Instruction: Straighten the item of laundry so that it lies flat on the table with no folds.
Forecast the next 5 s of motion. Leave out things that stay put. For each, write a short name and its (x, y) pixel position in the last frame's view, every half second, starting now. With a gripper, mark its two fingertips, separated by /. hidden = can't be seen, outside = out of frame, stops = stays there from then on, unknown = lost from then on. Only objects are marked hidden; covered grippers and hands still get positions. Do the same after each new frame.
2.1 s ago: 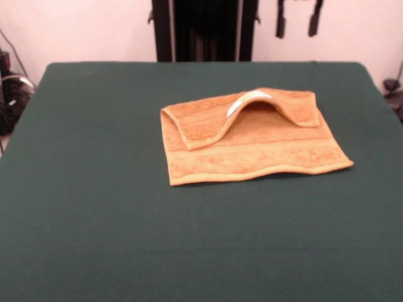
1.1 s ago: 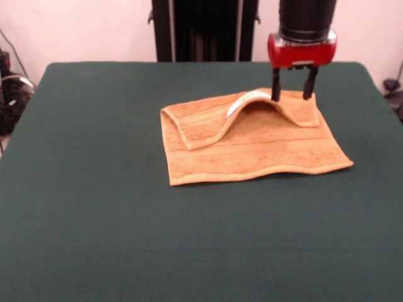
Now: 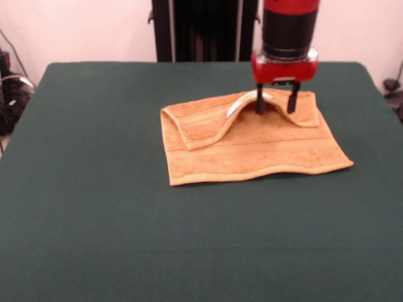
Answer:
orange towel: (251, 137) (251, 136) (251, 136) (252, 132) (255, 128) stops
gripper: (290, 110)/(267, 111) (273, 121)/(250, 121) (269, 107)/(247, 107) (261, 75)/(241, 75) (265, 54)/(245, 54) (265, 46)/(246, 46) (267, 43)/(247, 43) (288, 31)/(268, 31) (304, 37)/(281, 38) (295, 77)/(272, 77) (285, 91)/(263, 91)

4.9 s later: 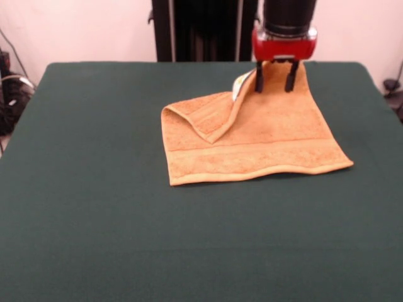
gripper: (286, 90)/(264, 90) (277, 94)/(256, 94) (271, 97)/(250, 97) (271, 108)/(250, 109) (270, 112)/(250, 113) (263, 110)/(243, 111) (256, 92)/(235, 92) (255, 79)/(233, 79) (257, 80)/(236, 80) (260, 88)/(241, 89) (254, 96)/(245, 96)

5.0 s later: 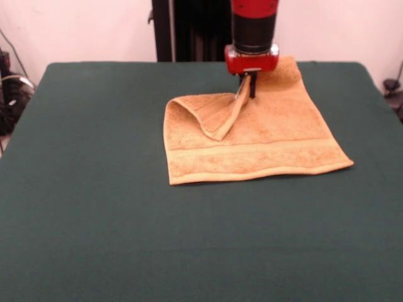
gripper: (249, 96)/(249, 96) (249, 96)/(249, 96) (253, 95)/(253, 95) (253, 90)/(252, 90) (260, 92)/(241, 92) (259, 91)/(240, 91) (265, 75)/(246, 76) (262, 66)/(242, 66) (265, 74)/(245, 75) (276, 80)/(256, 81) (295, 71)/(275, 72)

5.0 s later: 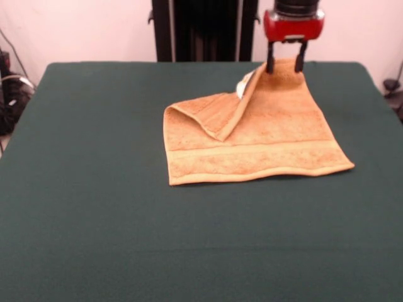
orange towel: (254, 130) (254, 130) (254, 130) (254, 130) (254, 130) (254, 130) (253, 129) (253, 129) (253, 128) (249, 125) (247, 124)
gripper: (299, 69)/(278, 70) (311, 69)/(288, 70) (305, 78)/(282, 79) (288, 93)/(266, 93) (282, 101)/(261, 101) (279, 102)/(259, 103) (275, 106)/(255, 107) (273, 106)/(253, 107) (263, 103)/(243, 104) (232, 88)/(212, 89) (223, 77)/(204, 78)

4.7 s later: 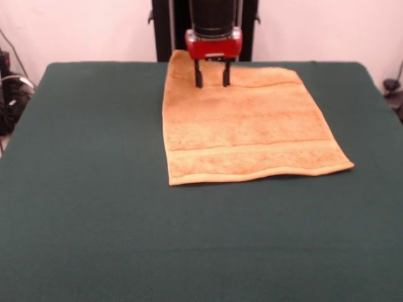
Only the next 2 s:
gripper: (224, 83)/(205, 84) (224, 73)/(205, 74) (228, 60)/(208, 61) (231, 52)/(211, 53) (234, 40)/(212, 41)

